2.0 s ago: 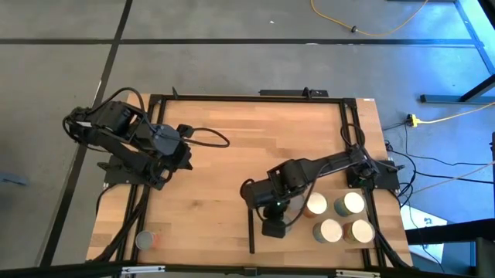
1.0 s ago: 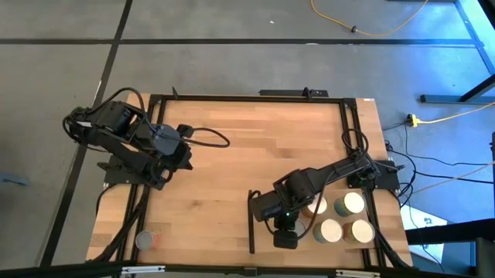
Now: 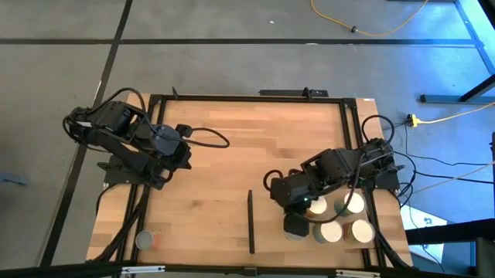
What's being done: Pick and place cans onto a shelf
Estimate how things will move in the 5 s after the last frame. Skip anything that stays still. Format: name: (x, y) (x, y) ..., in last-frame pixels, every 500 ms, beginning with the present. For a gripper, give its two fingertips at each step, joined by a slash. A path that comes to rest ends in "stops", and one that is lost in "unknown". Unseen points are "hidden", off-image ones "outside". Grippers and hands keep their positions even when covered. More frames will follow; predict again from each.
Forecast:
robot's left gripper: (191, 168)/(191, 168) (190, 168)/(190, 168) (186, 166)/(186, 166) (178, 178)/(178, 180) (171, 167)/(172, 169) (174, 162)/(176, 164) (175, 161)/(176, 162) (176, 162)/(177, 164) (178, 164)/(179, 165) (197, 166)/(197, 166) (229, 161)/(229, 161)
robot's right gripper: (286, 214)/(286, 213) (302, 201)/(303, 199) (303, 196)/(303, 195) (303, 189)/(303, 188) (302, 183)/(302, 181) stops

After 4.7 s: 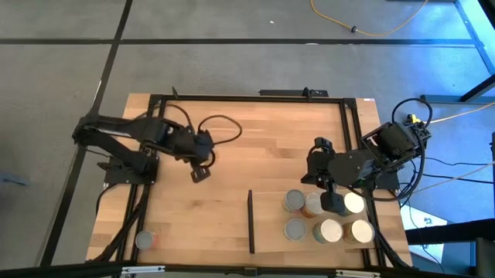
robot's left gripper: (207, 159)/(207, 159) (244, 175)/(244, 175) (259, 198)/(259, 198) (261, 205)/(261, 205) (259, 212)/(259, 213) (260, 211)/(259, 214) (241, 202)/(241, 204) (217, 215)/(218, 217) (182, 240)/(184, 242) (153, 241)/(156, 242) (151, 244)/(153, 244)

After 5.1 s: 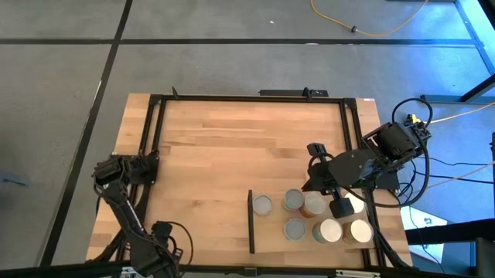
robot's left gripper: (150, 245)/(153, 245) (147, 245)/(150, 246) (148, 246)/(150, 246) (148, 244)/(150, 245) (147, 242)/(149, 244) (166, 236)/(166, 236) (213, 218)/(213, 218) (241, 211)/(241, 211) (256, 230)/(256, 230) (247, 238)/(247, 238) (248, 235)/(248, 235)
robot's right gripper: (303, 191)/(303, 190) (303, 191)/(303, 190) (303, 191)/(303, 190) (303, 191)/(303, 190) (303, 191)/(303, 190) (303, 191)/(303, 190) (304, 184)/(303, 182) (304, 179)/(303, 178) stops

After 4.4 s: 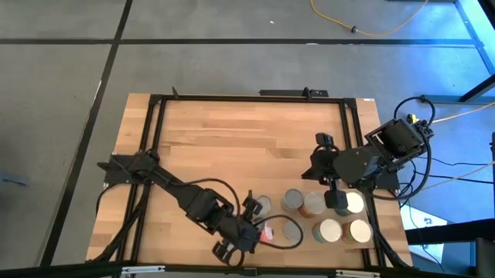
red-labelled can: (263, 232) (263, 232) (263, 231) (264, 231) (264, 232) (269, 242) (268, 240) (268, 240) (268, 239) stops
robot's left gripper: (252, 235)/(252, 235) (248, 235)/(248, 235) (252, 234)/(251, 235) (252, 232)/(252, 233) (254, 232)/(254, 233) (254, 231)/(253, 233) (255, 249)/(254, 250) (258, 256)/(258, 256) (262, 263)/(262, 263) (265, 252)/(265, 252) (261, 246)/(261, 246)
robot's right gripper: (303, 178)/(303, 177) (302, 179)/(301, 177) (302, 179)/(302, 177) (303, 179)/(303, 177) (303, 178)/(303, 177) (304, 180)/(304, 179) (305, 184)/(305, 182) (306, 183)/(305, 182) (305, 184)/(305, 182) (305, 184)/(305, 182) (312, 193)/(311, 191)

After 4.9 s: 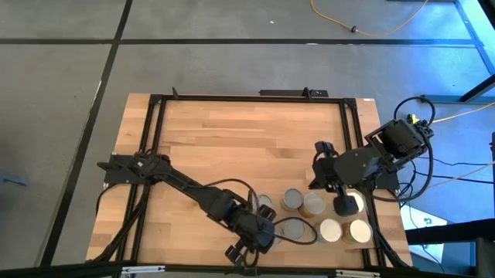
robot's left gripper: (263, 247)/(263, 247) (245, 227)/(245, 227) (230, 217)/(230, 217) (227, 216)/(227, 216) (226, 216)/(226, 216) (227, 214)/(227, 214) (213, 199)/(213, 199) (180, 185)/(180, 185) (168, 164)/(168, 164) (162, 160)/(162, 160) (150, 158)/(150, 158)
robot's right gripper: (310, 188)/(309, 187) (311, 201)/(310, 199) (299, 217)/(299, 215) (294, 221)/(293, 220) (303, 212)/(303, 211) (307, 210)/(306, 209) (307, 194)/(307, 193) (337, 161)/(337, 159) (339, 162)/(338, 160) (341, 161)/(340, 160) (343, 160)/(343, 159)

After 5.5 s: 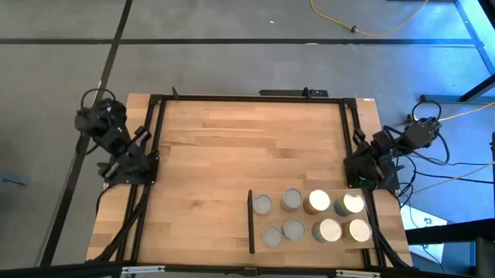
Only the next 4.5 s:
robot's left gripper: (146, 168)/(146, 168) (151, 181)/(151, 181) (159, 193)/(159, 193) (167, 202)/(167, 202) stops
robot's right gripper: (344, 162)/(343, 161) (339, 167)/(339, 166) (332, 183)/(332, 183) (323, 191)/(323, 190) stops

